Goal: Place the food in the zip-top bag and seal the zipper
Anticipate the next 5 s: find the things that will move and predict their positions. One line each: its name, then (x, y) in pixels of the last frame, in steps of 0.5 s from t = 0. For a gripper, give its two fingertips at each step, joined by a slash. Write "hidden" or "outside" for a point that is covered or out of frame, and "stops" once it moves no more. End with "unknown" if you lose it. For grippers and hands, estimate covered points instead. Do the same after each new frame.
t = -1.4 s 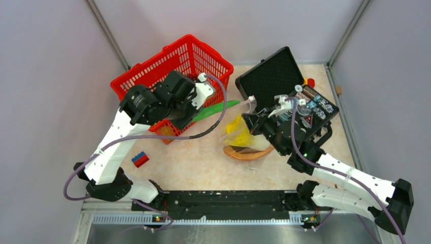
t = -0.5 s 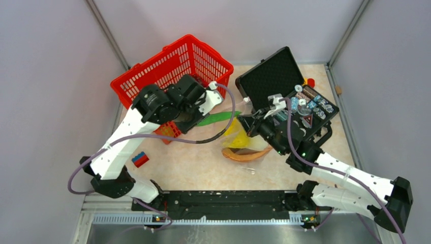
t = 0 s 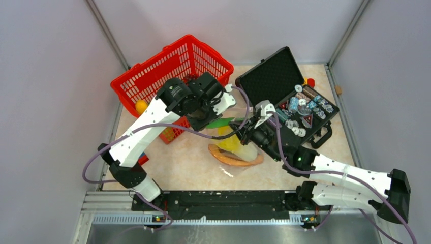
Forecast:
robot's left gripper: (199, 123)/(202, 129) (195, 114)/(198, 120) (200, 112)/(201, 118) (201, 112)/(202, 119) (209, 104)/(209, 125) (190, 89)/(206, 112) (189, 99)/(206, 111) (198, 110)/(208, 118) (203, 113)/(210, 117) (206, 114)/(207, 114) (209, 110)/(209, 111)

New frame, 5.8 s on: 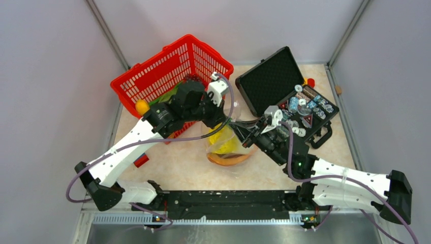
clear zip-top bag: (230, 138) (231, 138) (239, 138) stops
green cucumber: (232, 127) hidden hidden (247, 125) stops
yellow and white cabbage: (228, 141) (229, 142) (238, 139) stops
curved orange-brown sausage: (231, 160) (232, 160) (239, 159) stops
robot's left gripper: (225, 117)/(226, 118) (226, 116)/(235, 125) (206, 101)/(222, 116) (154, 91)/(176, 92) (157, 103)/(176, 105) (164, 106)/(181, 108) (165, 114)/(182, 115) (165, 121)/(181, 121) (173, 124)/(184, 124) (174, 116)/(182, 116) (168, 107)/(177, 108)
robot's right gripper: (229, 122)/(229, 122) (233, 122)/(233, 122) (244, 119)/(244, 119) (244, 120)/(244, 120) (242, 122)/(242, 122) stops

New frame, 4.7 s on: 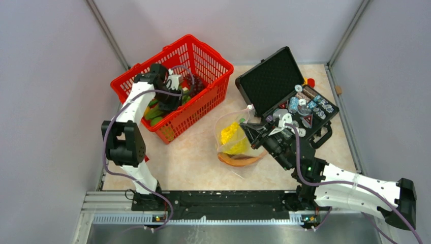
red bell pepper: hidden (174, 102) (180, 93) (194, 98) (213, 110) (228, 121) (225, 125) (222, 134) stops
yellow and white cabbage: (238, 140) (238, 140) (238, 140) (237, 141) (236, 141) (236, 143) (239, 149) (237, 144) stops
robot's left gripper: (173, 113)/(181, 114) (167, 101)/(177, 102) (170, 93)/(179, 94) (187, 92)/(193, 97) (212, 111)/(216, 117) (219, 118)/(225, 123) (217, 122)/(224, 126) (212, 131)/(218, 137) (212, 131)/(221, 140) (207, 122)/(220, 134) (188, 107)/(207, 118)
robot's right gripper: (241, 123)/(241, 123) (241, 122)/(241, 122) (241, 122)/(241, 122) (241, 122)/(241, 122) (240, 122)/(240, 122) (240, 120)/(240, 120) (228, 126)/(228, 126) (238, 121)/(238, 121) (233, 123)/(233, 123) (237, 121)/(237, 121) (238, 120)/(238, 120)

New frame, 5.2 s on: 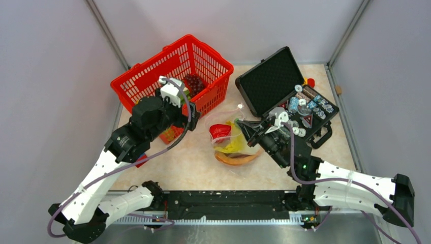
clear zip-top bag: (234, 140) (234, 140) (234, 140) (233, 140) (230, 142) (238, 153) (233, 143) (236, 145) (233, 150) (231, 149) (234, 147)
green cucumber: (239, 125) (240, 125) (240, 125) (239, 126) (238, 128) (251, 143) (242, 129) (245, 130) (243, 135) (240, 135) (242, 132)
yellow and white cabbage: (236, 142) (236, 142) (236, 142) (235, 144) (233, 146) (241, 157) (235, 147) (239, 147) (236, 153) (234, 154) (237, 151)
curved orange-brown sausage: (238, 160) (239, 160) (239, 160) (238, 161) (235, 163) (241, 177) (237, 165) (240, 164) (236, 170) (235, 170) (239, 166)
robot's left gripper: (180, 103)/(201, 112) (170, 100)/(193, 106) (158, 98)/(181, 101) (144, 101)/(166, 97) (140, 104)/(160, 98) (139, 107)/(159, 100) (147, 100)/(166, 95) (156, 105)/(173, 104) (159, 104)/(174, 111) (161, 112)/(173, 121) (165, 115)/(175, 123)
robot's right gripper: (238, 120)/(238, 120) (238, 120)/(238, 120) (238, 120)/(238, 120) (240, 120)/(240, 120) (239, 128)/(239, 128) (245, 129)/(245, 129) (245, 129)/(245, 129) (244, 129)/(244, 129) (239, 131)/(239, 131) stops

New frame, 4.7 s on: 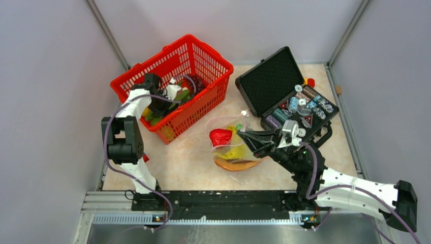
orange carrot with green top: hidden hidden hidden hidden (176, 94) (176, 82) (183, 83) (197, 94) (213, 104) (220, 106) (226, 108)
robot's left gripper: (161, 113)/(173, 122) (167, 116)/(177, 125) (169, 114)/(179, 124) (171, 117)/(176, 121) (170, 100)/(176, 105) (177, 82)/(183, 87) (185, 75)/(190, 80) (204, 96)/(205, 102) (219, 104)/(220, 111) (221, 106)/(222, 112) (229, 105)/(231, 110)

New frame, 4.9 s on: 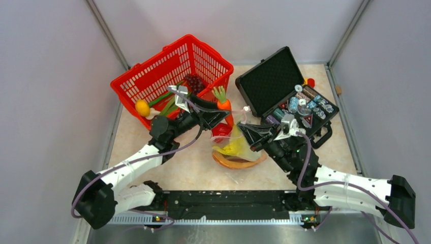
orange carrot with green top: (225, 108) (230, 108) (221, 103) (230, 110) (232, 123) (237, 127) (238, 126) (236, 127) (235, 128) (236, 128) hidden
robot's left gripper: (228, 106)/(230, 111) (234, 106)/(236, 112) (223, 99)/(226, 105) (234, 107)/(235, 112) (241, 118)/(243, 124) (238, 117)/(241, 123) (235, 121)/(238, 125) (199, 102)/(216, 115) (149, 94)/(171, 93) (146, 96)/(167, 95) (155, 101)/(173, 102)

